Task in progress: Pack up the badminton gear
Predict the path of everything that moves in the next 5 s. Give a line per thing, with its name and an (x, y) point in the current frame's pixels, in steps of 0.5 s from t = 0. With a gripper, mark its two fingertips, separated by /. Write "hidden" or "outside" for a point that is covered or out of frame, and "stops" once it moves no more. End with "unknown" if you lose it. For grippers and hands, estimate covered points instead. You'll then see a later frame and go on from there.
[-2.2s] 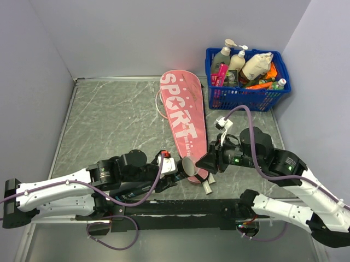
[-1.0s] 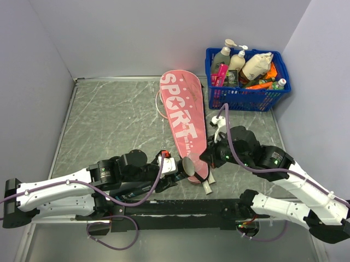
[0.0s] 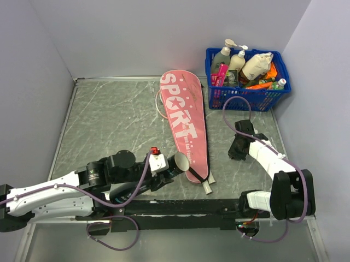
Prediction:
black shuttlecock tube: (145, 180) (144, 180) (144, 180) (144, 180) (144, 180) (145, 180) (147, 182) (150, 185) (149, 187) stops
clear plastic tube lid: (226, 148) (226, 148) (226, 149) (224, 151) (222, 152) (220, 151) (214, 147) (209, 160) (196, 171) (190, 175) (189, 176)
robot's left gripper: (169, 163)/(174, 180) (168, 163)/(172, 180) (168, 163)/(172, 180) (168, 163)/(172, 180) (168, 163)/(172, 180) (168, 163)/(172, 180) (172, 166)/(175, 183) (176, 173)/(178, 190) (176, 174)/(178, 192) stops
robot's right gripper: (231, 157)/(232, 157) (226, 153)/(231, 156) (216, 151)/(221, 153) (216, 153)/(221, 155) (217, 154)/(217, 154) (217, 155)/(217, 155) (212, 145)/(212, 145) (207, 164)/(207, 164) (195, 174)/(195, 174) (187, 179)/(187, 179) (185, 181)/(185, 181)

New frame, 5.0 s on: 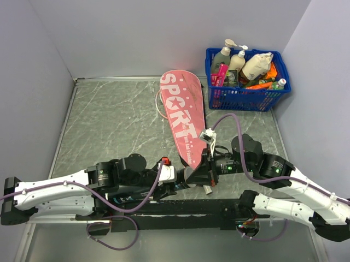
robot's right gripper: (185, 181)/(185, 181) (184, 183)/(184, 183) (184, 184)/(184, 184) (185, 183)/(185, 183) (186, 182)/(186, 182) (187, 182)/(187, 182) (186, 183)/(186, 183) (183, 184)/(183, 184) (181, 187)/(182, 184) (180, 187)/(181, 182) (178, 181)/(181, 176)

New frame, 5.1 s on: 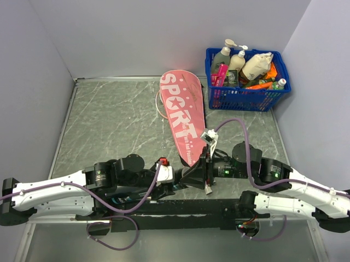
black shuttlecock tube: (145, 188) (145, 188) (144, 188) (143, 188) (141, 184) (142, 174) (129, 149) (111, 128) (104, 133) stops
clear plastic tube lid: (186, 177) (186, 178) (185, 178) (183, 177) (178, 169) (176, 151) (164, 123) hidden hidden hidden hidden
robot's left gripper: (174, 175)/(175, 193) (172, 176)/(173, 194) (172, 176)/(173, 194) (170, 175)/(172, 192) (162, 170)/(165, 187) (161, 157)/(168, 173) (138, 115)/(151, 121) (104, 104)/(117, 104) (100, 110)/(116, 110) (93, 97)/(111, 92) (131, 124)/(148, 129)
robot's right gripper: (178, 180)/(181, 175) (178, 177)/(182, 172) (183, 178)/(186, 173) (180, 176)/(181, 176) (176, 178)/(176, 178) (190, 154)/(190, 154) (218, 145)/(218, 145) (202, 165)/(202, 165) (189, 170)/(192, 170) (191, 153)/(200, 154) (200, 140)/(209, 144)

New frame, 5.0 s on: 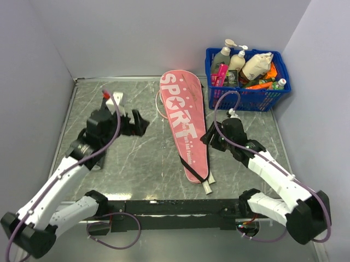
pink racket bag: (186, 122) (186, 122) (186, 122) (185, 122) (177, 120) (153, 120) (152, 122) stops
robot's left gripper: (131, 118)/(148, 121) (133, 140)/(149, 147) (135, 141)/(150, 150) (135, 142)/(150, 150) (134, 142)/(150, 150) (124, 137)/(142, 143) (126, 138)/(144, 144) (138, 141)/(155, 147) (142, 143)/(160, 147) stops
robot's right gripper: (201, 139)/(210, 143) (200, 145)/(208, 149) (201, 146)/(209, 151) (203, 147)/(203, 147) (187, 137)/(187, 137) (153, 138)/(157, 141) (160, 132)/(169, 138) (200, 132)/(212, 135) (191, 135)/(201, 133) (190, 131)/(198, 129) (188, 131)/(196, 130)

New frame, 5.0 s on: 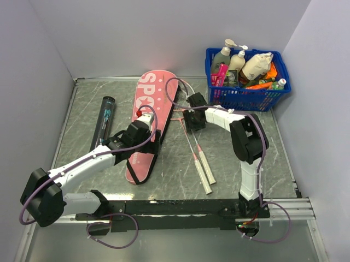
pink racket bag: (151, 123) (151, 123) (151, 123) (150, 123) (149, 127) (149, 130) (149, 130) (149, 130) (148, 129) (149, 127) (154, 124)
pink badminton racket: (190, 128) (192, 127) (192, 129) (200, 137) (202, 144) (207, 157) (209, 170) (209, 176) (207, 177) (207, 176) (205, 185)
robot's left gripper: (142, 143)/(160, 147) (142, 143)/(160, 147) (144, 145)/(162, 149) (143, 149)/(160, 155) (145, 149)/(156, 153) (144, 146)/(156, 150) (139, 150)/(151, 157) (140, 157)/(150, 165) (141, 158)/(143, 160) (144, 156)/(144, 156) (153, 143)/(153, 143)
robot's right gripper: (188, 131)/(196, 130) (190, 126)/(193, 126) (191, 126)/(191, 126) (200, 132)/(200, 132) (200, 139)/(200, 139) (205, 151)/(205, 151) (211, 166)/(211, 166) (208, 168)/(208, 168) (206, 169)/(206, 169) (206, 169)/(206, 169) (204, 178)/(204, 178)

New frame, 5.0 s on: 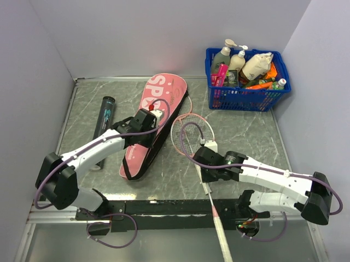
pink racket bag: (154, 123) (156, 125) (153, 130) (149, 134) (148, 136) (148, 136) (148, 136) (149, 141) (148, 143) (144, 145) (142, 151)
pink badminton racket: (207, 186) (192, 181) (180, 166) (169, 151) (164, 144) (164, 144) (164, 144) (163, 142) (162, 139) (156, 140) (154, 146)
robot's left gripper: (152, 144)/(152, 144) (155, 143)/(155, 143) (158, 155)/(158, 155) (159, 156)/(159, 156) (158, 155)/(158, 155) (159, 156)/(159, 156) (159, 156)/(159, 156) (162, 162)/(162, 162) (164, 165)/(164, 165) (164, 166)/(164, 166) (168, 176)/(168, 176)
robot's right gripper: (204, 178)/(204, 178) (188, 172)/(188, 172) (172, 152)/(172, 152) (162, 140)/(169, 140) (182, 160)/(191, 159) (179, 185)/(189, 182) (179, 192)/(184, 190) (179, 188)/(182, 186) (178, 177)/(182, 176) (172, 179)/(176, 178) (172, 189)/(175, 187)

